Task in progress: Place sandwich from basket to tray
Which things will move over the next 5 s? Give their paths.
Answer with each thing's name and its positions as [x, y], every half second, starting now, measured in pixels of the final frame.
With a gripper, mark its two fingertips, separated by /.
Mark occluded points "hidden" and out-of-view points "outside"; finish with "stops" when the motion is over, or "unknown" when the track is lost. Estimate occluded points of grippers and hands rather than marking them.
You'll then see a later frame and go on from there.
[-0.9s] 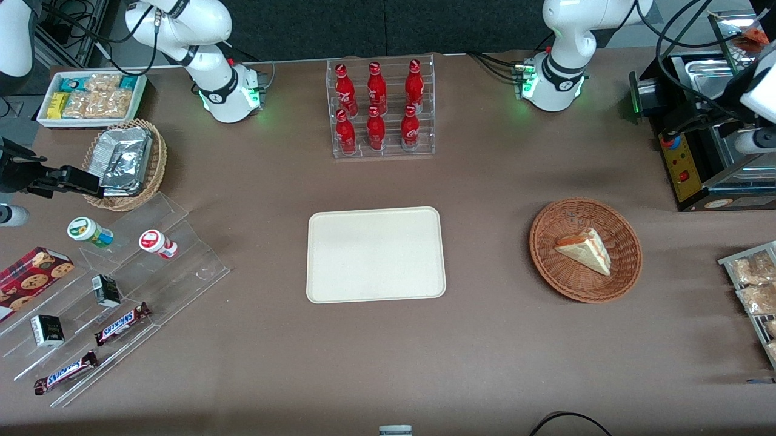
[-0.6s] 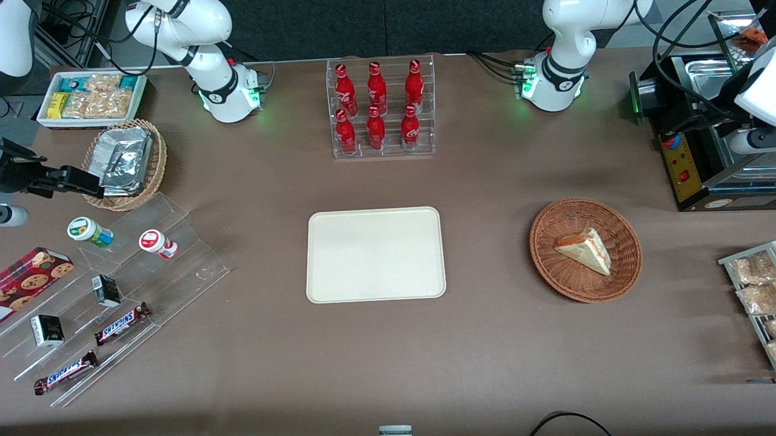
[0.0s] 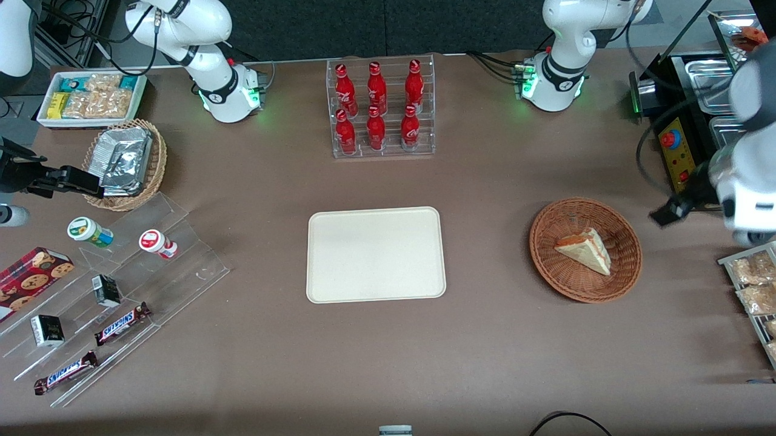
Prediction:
triangular sandwich: [586, 249] [586, 249] [586, 249] [586, 249] [586, 249] [586, 249] [586, 249] [587, 249] [593, 244] [563, 228] [494, 238]
gripper: [655, 214]/[688, 185] [627, 272]/[633, 236] [608, 275]/[608, 242] [589, 264]/[595, 233] [592, 257]/[601, 227] [592, 252]/[603, 222] [586, 249]/[597, 220] [586, 253]/[593, 231] [602, 242]/[606, 234] [567, 217]/[571, 212] [470, 205]/[475, 203]

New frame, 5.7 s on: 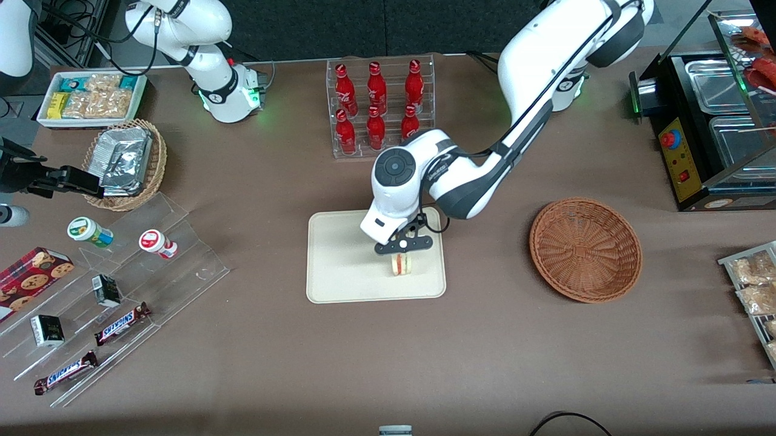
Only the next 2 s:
gripper: [399, 235]/[404, 234] [393, 240]/[402, 239] [392, 243]/[426, 236] [469, 224]/[510, 206] [569, 191]/[617, 176]

